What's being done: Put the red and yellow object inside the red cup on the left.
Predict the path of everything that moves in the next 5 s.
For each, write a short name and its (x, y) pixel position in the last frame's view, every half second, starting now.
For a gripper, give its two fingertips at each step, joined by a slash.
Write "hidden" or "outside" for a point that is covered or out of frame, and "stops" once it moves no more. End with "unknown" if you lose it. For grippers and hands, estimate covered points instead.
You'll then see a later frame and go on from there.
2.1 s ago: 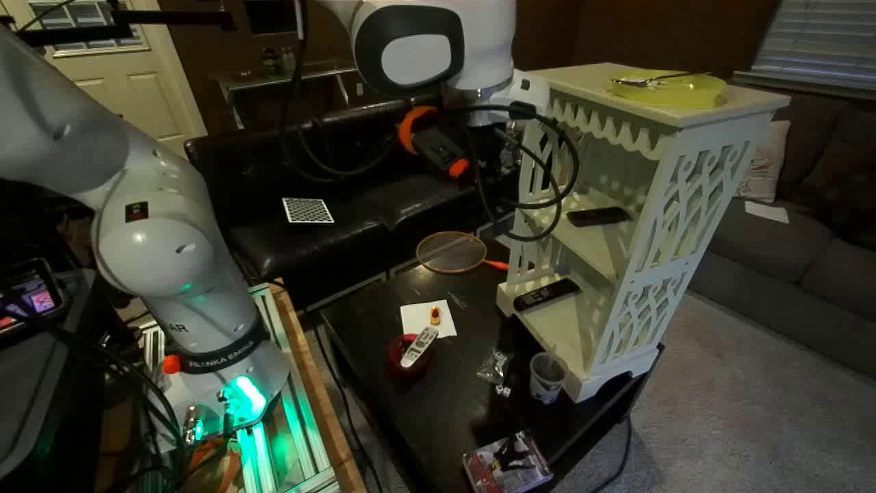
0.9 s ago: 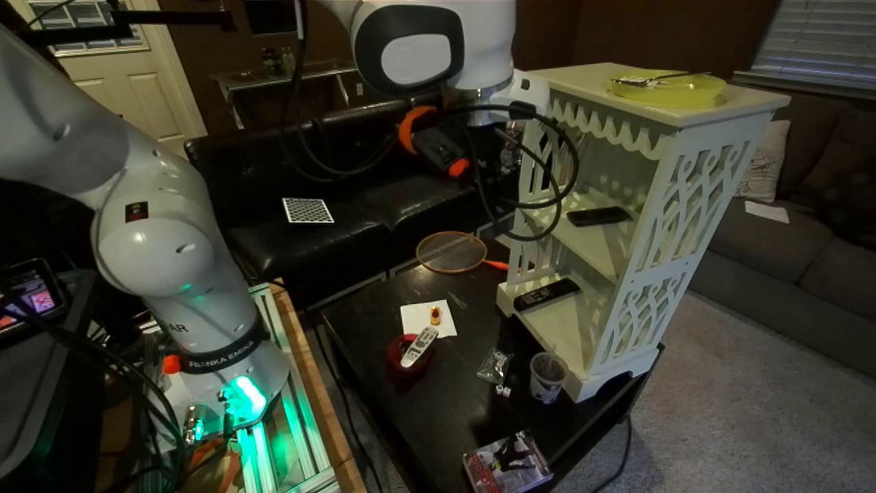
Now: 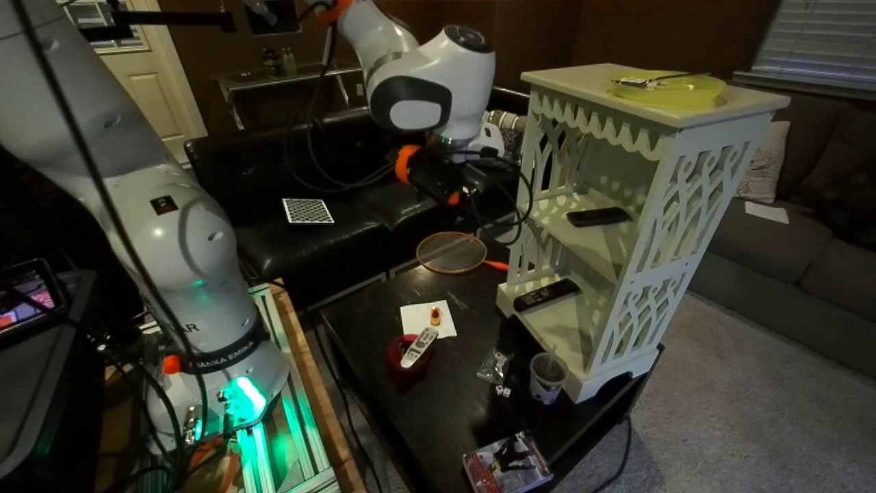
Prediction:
gripper: (457, 223)/(425, 201) (426, 238)/(394, 222) (440, 238)/(408, 226) (431, 273)/(401, 267) (437, 295)/(410, 289) (438, 299)/(412, 290) (435, 308)/(410, 299) (443, 310)/(418, 304) (447, 313)/(422, 308) (450, 320)/(425, 315) (451, 325)/(426, 319)

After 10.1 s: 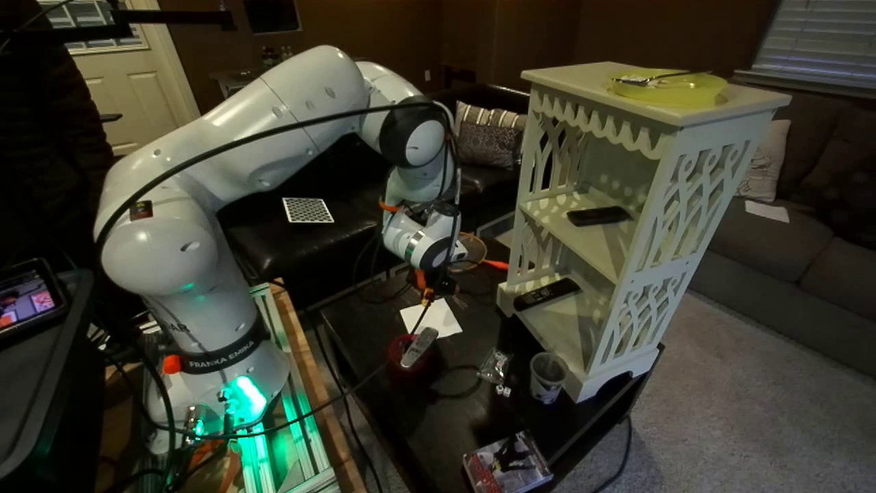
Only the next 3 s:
small red and yellow toy: (428, 296) (403, 306) (390, 315) (389, 326) (391, 337) (395, 343) (398, 351)
gripper: (434, 300)/(425, 298) (405, 315)/(395, 311) (399, 320)/(390, 315) (397, 334)/(388, 329) (399, 343)/(390, 338) (402, 348)/(393, 344) (408, 350)/(390, 341)

